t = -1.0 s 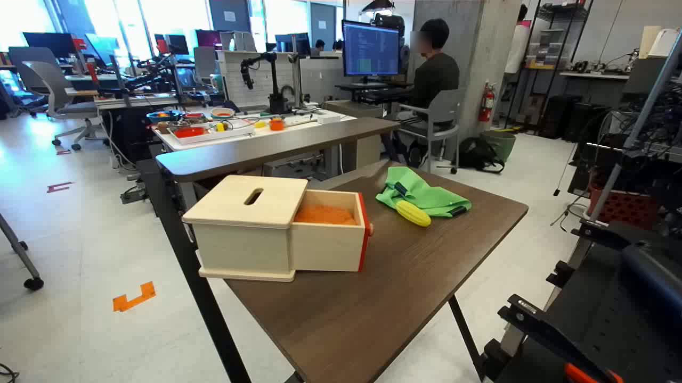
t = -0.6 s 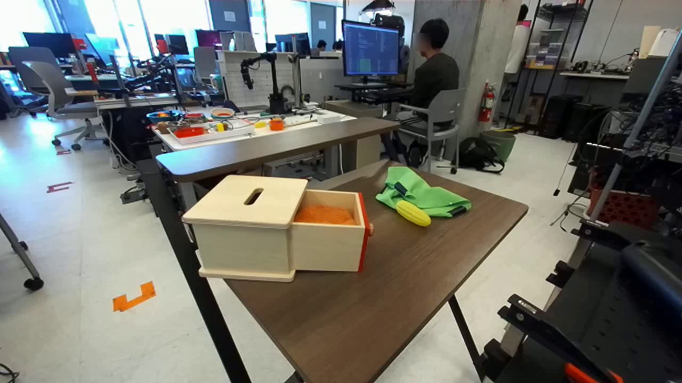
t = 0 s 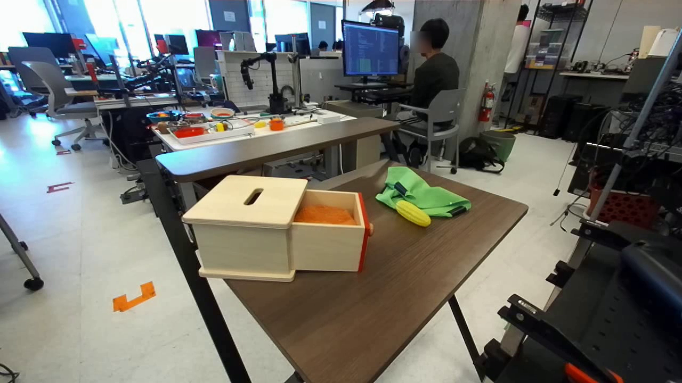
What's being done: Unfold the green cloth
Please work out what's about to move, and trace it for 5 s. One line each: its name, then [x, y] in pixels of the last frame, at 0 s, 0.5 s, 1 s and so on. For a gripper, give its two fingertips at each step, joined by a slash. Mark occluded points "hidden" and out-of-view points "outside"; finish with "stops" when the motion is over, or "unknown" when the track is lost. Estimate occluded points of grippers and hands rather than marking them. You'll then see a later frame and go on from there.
green cloth: [422, 195] [422, 195] [422, 195] [422, 195] [422, 195] [422, 195] [422, 195] [422, 195] [420, 191] [424, 187] [436, 192]
gripper: outside [554, 24]/[514, 17] [473, 122]/[434, 130] [453, 159]/[418, 169] [444, 177]/[411, 189] [430, 188]/[401, 200] [421, 194]/[411, 199] [415, 188]/[415, 188] [416, 159]/[416, 159] [453, 159]/[453, 159] [506, 197]/[505, 197]

